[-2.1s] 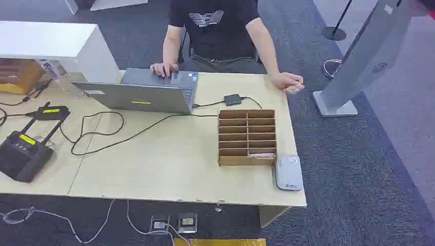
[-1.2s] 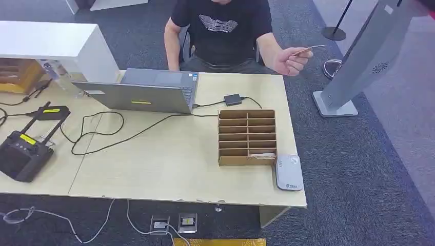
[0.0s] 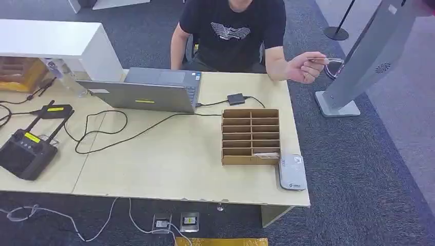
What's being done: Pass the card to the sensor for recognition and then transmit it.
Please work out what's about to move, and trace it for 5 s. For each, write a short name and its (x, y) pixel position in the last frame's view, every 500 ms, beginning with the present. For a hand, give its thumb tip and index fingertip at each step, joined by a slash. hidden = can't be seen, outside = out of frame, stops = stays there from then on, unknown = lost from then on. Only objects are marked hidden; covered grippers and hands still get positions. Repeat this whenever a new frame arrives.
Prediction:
small printed card: (325, 59) (327, 55) (325, 63) (303, 70) (314, 72) (324, 85) (314, 85) (338, 102) (338, 109) (351, 103) (337, 117)
human hand on the right: (322, 55)/(326, 61) (320, 56)/(327, 62) (316, 64)/(322, 70) (298, 70)/(307, 71) (311, 66)/(318, 70) (322, 79)/(321, 85) (314, 81)/(313, 87) (338, 97)/(341, 102) (339, 103)/(343, 107) (345, 99)/(345, 105) (280, 89)/(292, 87)
right robot hand: outside outside outside (396, 135)/(415, 104) (367, 123)/(384, 94) (355, 109)/(376, 73) (362, 103)/(375, 64) (361, 111)/(371, 67) (353, 113)/(358, 77) (354, 106)/(358, 97) (343, 118)/(343, 111)

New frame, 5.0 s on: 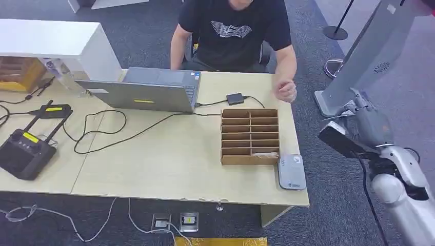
small printed card: (337, 117) (322, 130) (303, 138) (301, 136) (326, 124) (339, 136) (342, 149) (314, 144) (278, 149) (275, 148) (295, 140)
human hand on the right: (280, 89)/(292, 87) (245, 72)/(244, 69) (224, 67)/(219, 66) (222, 68)/(217, 68) stops
right robot hand: (343, 118)/(343, 111) (325, 131)/(324, 126) (307, 140)/(305, 135) (304, 139)/(302, 134) (327, 126)/(326, 121) (341, 138)/(340, 133) (344, 151)/(343, 146) (316, 146)/(314, 141) (282, 151)/(280, 146) (279, 150)/(277, 144) (299, 142)/(297, 136)

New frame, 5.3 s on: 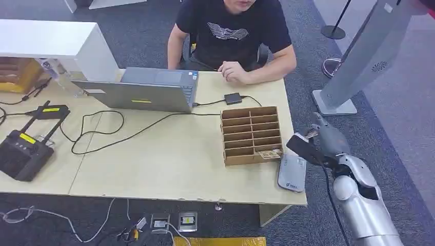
small printed card: (307, 136) (328, 136) (329, 142) (317, 144) (309, 141) (306, 143) (303, 132) (314, 151) (328, 155) (329, 146) (323, 150)
human hand on the left: outside outside outside outside (184, 60)/(176, 56) (186, 60)/(179, 62) (184, 65)/(177, 67) stops
human hand on the right: (223, 68)/(219, 69) (223, 68)/(219, 69) (224, 68)/(220, 70) (228, 68)/(225, 70) (246, 62)/(244, 69) (257, 65)/(257, 73) (257, 65)/(257, 73) (260, 83)/(268, 88) (255, 81)/(260, 84) (254, 82)/(256, 88) (248, 94)/(249, 100)
right robot hand: (311, 137)/(309, 130) (331, 138)/(329, 132) (332, 144)/(330, 138) (319, 146)/(317, 140) (313, 143)/(310, 137) (309, 145)/(307, 139) (306, 134)/(303, 128) (317, 153)/(315, 147) (332, 156)/(330, 151) (334, 146)/(332, 140) (327, 151)/(325, 145)

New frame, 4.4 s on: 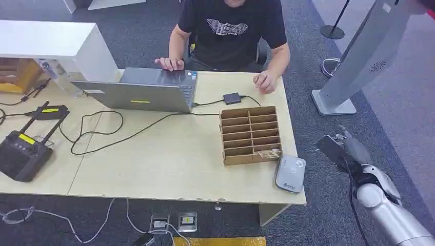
small printed card: (330, 145) (324, 149) (318, 153) (315, 148) (299, 159) (297, 159) (302, 152) (305, 144) (320, 105) (319, 74) (296, 93)
human hand on the right: (255, 80)/(258, 85) (249, 92)/(250, 98) (243, 104)/(243, 111) (243, 105)/(242, 112) (247, 87)/(246, 92) (259, 87)/(262, 93) (261, 88)/(263, 94) (259, 89)/(261, 94) (262, 87)/(265, 93) (288, 78)/(300, 72) (287, 93)/(299, 88)
right robot hand: (335, 145)/(334, 139) (329, 150)/(327, 144) (322, 154)/(319, 149) (318, 150)/(315, 144) (303, 161)/(300, 155) (300, 160)/(298, 154) (305, 154)/(303, 148) (308, 146)/(306, 140) (324, 107)/(320, 101) (324, 76)/(321, 67) (301, 96)/(298, 87)

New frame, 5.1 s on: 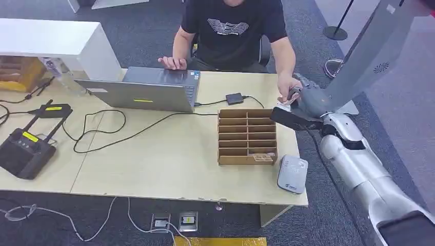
small printed card: (290, 99) (285, 91) (265, 73) (261, 77) (255, 83) stops
human hand on the right: (285, 97)/(296, 93) (282, 90)/(294, 88) (270, 67)/(273, 73) (260, 70)/(262, 77) (253, 80)/(261, 86) stops
right robot hand: (295, 102)/(293, 92) (290, 97)/(286, 87) (285, 95)/(288, 61) (296, 85)/(301, 53) (333, 93)/(335, 67) (347, 121)/(356, 94) (326, 145)/(338, 108) (297, 158)/(310, 122) (280, 165)/(293, 130) (275, 170)/(290, 138) (268, 171)/(284, 137)

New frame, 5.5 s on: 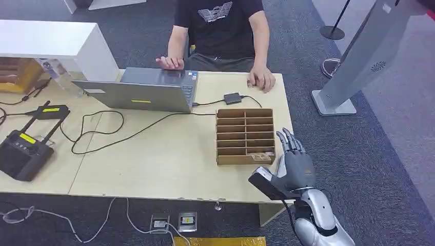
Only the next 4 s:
right robot hand: (262, 171)/(277, 133) (261, 171)/(275, 133) (260, 171)/(273, 134) (259, 173)/(269, 137) (257, 173)/(265, 136) (256, 173)/(262, 136) (255, 175)/(260, 139) (256, 175)/(260, 139) (260, 166)/(260, 154)

